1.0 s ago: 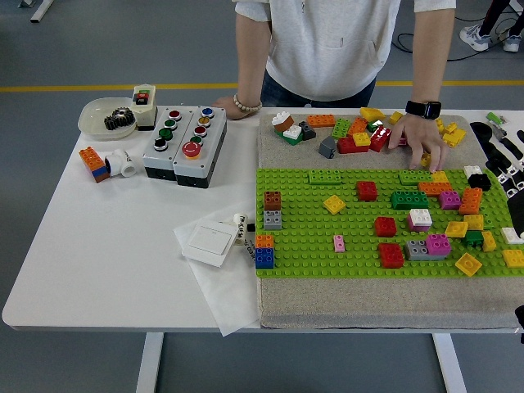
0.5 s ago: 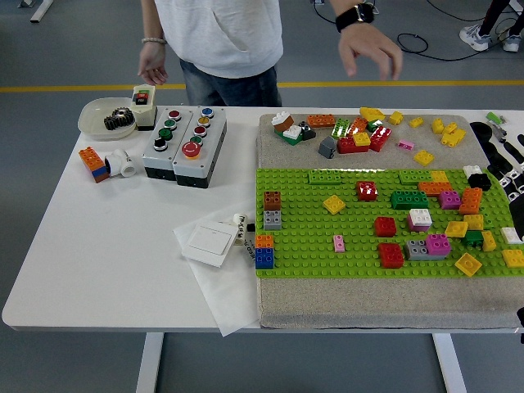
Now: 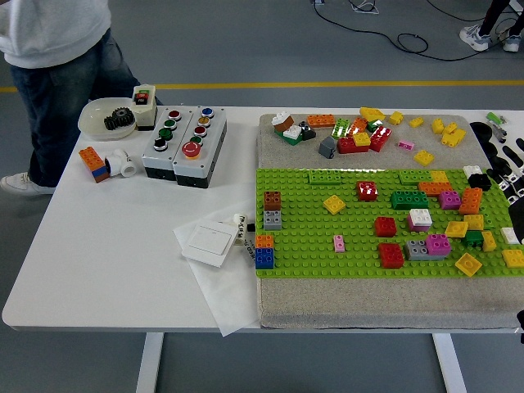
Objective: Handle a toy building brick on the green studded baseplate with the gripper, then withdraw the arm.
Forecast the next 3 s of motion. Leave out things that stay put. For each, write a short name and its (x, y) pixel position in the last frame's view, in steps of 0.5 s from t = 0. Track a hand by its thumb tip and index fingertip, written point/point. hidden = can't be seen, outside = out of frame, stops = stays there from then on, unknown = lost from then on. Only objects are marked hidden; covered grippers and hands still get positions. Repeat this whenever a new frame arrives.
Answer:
black and white robot hand: (488, 170)/(494, 156) (485, 171)/(492, 157) (483, 168)/(490, 155) (482, 167)/(488, 153) (477, 168)/(482, 154) (474, 171)/(478, 158) (472, 175)/(477, 161)

